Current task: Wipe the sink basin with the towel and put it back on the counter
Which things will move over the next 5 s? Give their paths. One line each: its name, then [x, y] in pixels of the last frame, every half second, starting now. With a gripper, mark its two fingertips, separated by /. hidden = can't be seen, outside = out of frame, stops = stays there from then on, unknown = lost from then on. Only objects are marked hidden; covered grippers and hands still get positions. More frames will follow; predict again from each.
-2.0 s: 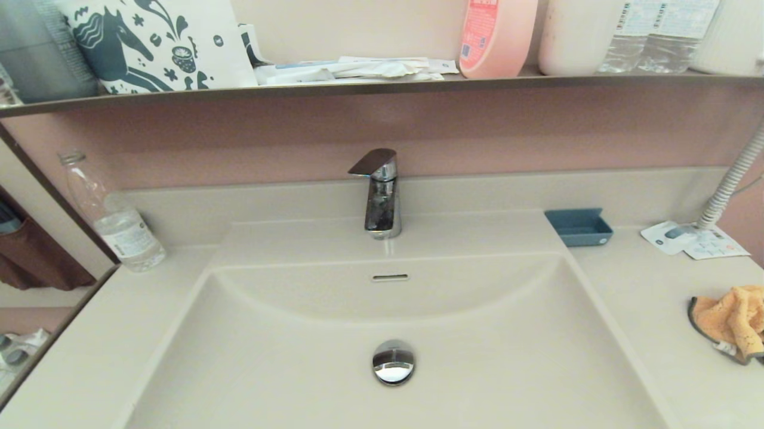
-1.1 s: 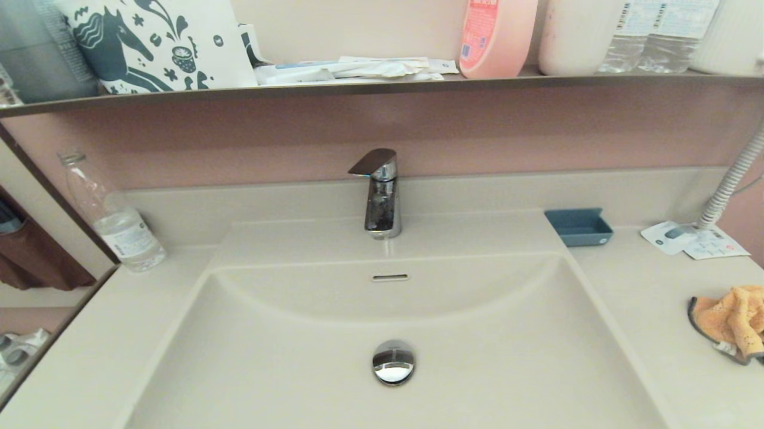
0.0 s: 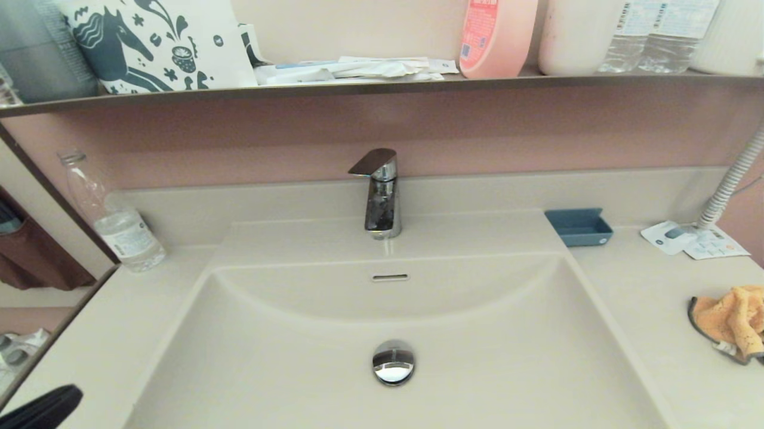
robot's left gripper: [79, 394]/[81, 395] [193, 265]/[194, 266] [304, 210]/[305, 211] [355, 208]/[356, 208] [367, 192]/[368, 193] [381, 158]/[382, 159] [388, 157]/[389, 157] [386, 176]/[388, 176] [385, 130]/[386, 130] [390, 135]/[391, 135] [384, 142]/[385, 142]

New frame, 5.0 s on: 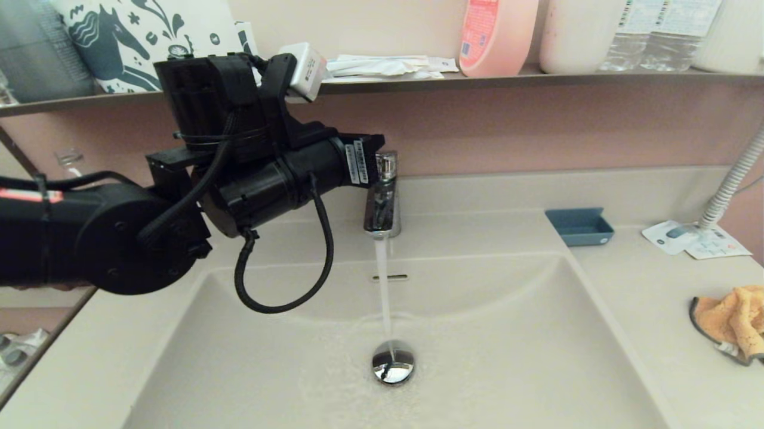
robot's left gripper: [384, 142]/[385, 142] [375, 172]/[376, 172] [316, 187]/[317, 187] [76, 182]/[78, 182] outside outside outside stops

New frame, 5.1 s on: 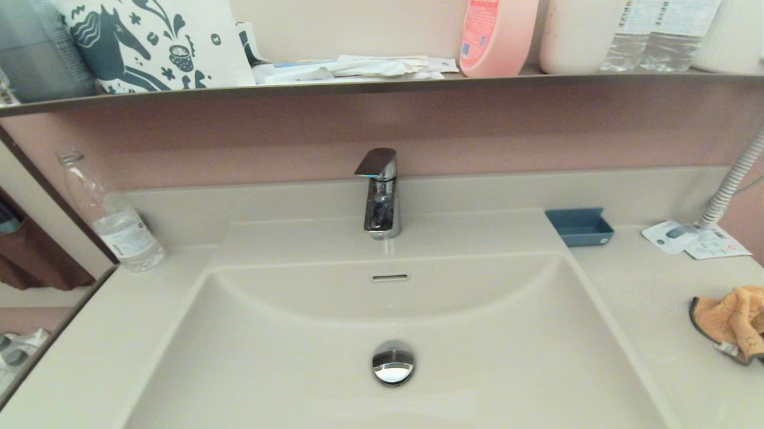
orange towel: [738, 323] [738, 323] [738, 323] [737, 323] [737, 321] [738, 299] [714, 255] [606, 324] [534, 390] hidden hidden
robot's right gripper: outside outside [749, 305]/outside [722, 317]/outside [743, 318]/[763, 317] outside [754, 208]/[756, 208] [604, 284]/[607, 284] [509, 375]/[511, 375] [489, 410]/[491, 410] outside

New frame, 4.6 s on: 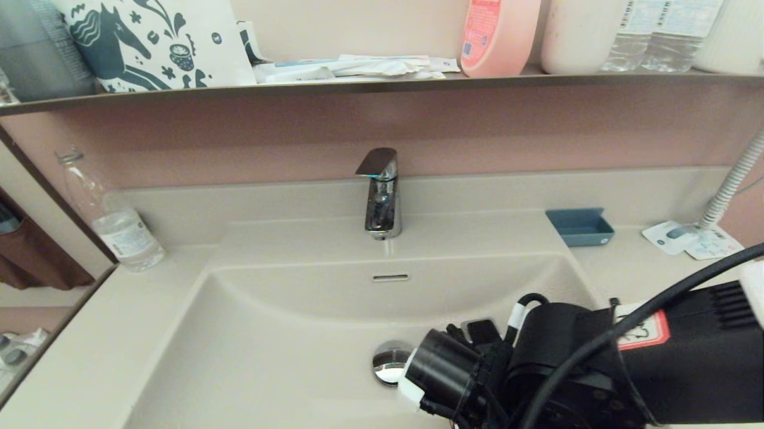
orange towel: hidden hidden hidden [335, 395] [340, 352] [368, 343] [420, 338] [488, 357] [493, 393] [418, 411] [336, 400]
robot's right gripper: [481, 416]/[483, 415] outside [364, 420]/[366, 420] [314, 394]/[316, 393] [337, 344]/[339, 343] [371, 330]/[372, 329] [436, 336]/[438, 335] [511, 354]/[513, 353] [518, 422]/[520, 421] outside [326, 422]/[328, 421]

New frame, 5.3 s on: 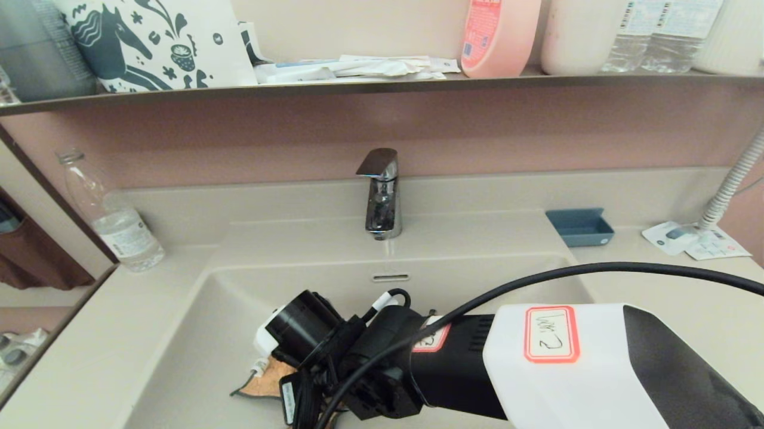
orange towel: [301, 389] [337, 358] [395, 336] [447, 354] [454, 388] [437, 396] hidden hidden [543, 338] [641, 373] [714, 395]
robot's right gripper: [307, 385]/[309, 385] [353, 332]/[354, 331] [416, 328]/[417, 328] [482, 358]/[483, 357] [464, 422]/[465, 421] outside [354, 421]/[356, 420] [380, 394]/[381, 393] [505, 326]/[507, 325] [729, 313]/[732, 313] [736, 410]/[739, 410]

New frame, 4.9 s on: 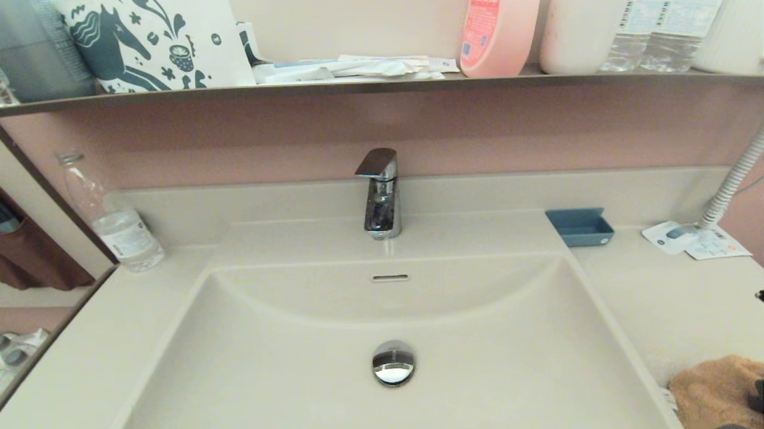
orange towel: [725, 403] [686, 374] [647, 346] [648, 338] [654, 334] [660, 329] [704, 377] [704, 357] [660, 303] [647, 287] [653, 280]
robot's right gripper: [747, 398]/[750, 398] [688, 399]/[690, 399] [616, 351]/[618, 351] [608, 306]/[610, 306] [605, 295]/[607, 296] [652, 345]/[654, 346] [720, 407]/[722, 407] [686, 354]/[688, 354] [640, 302]/[642, 302] [620, 283]/[622, 283] [652, 283]/[654, 283]

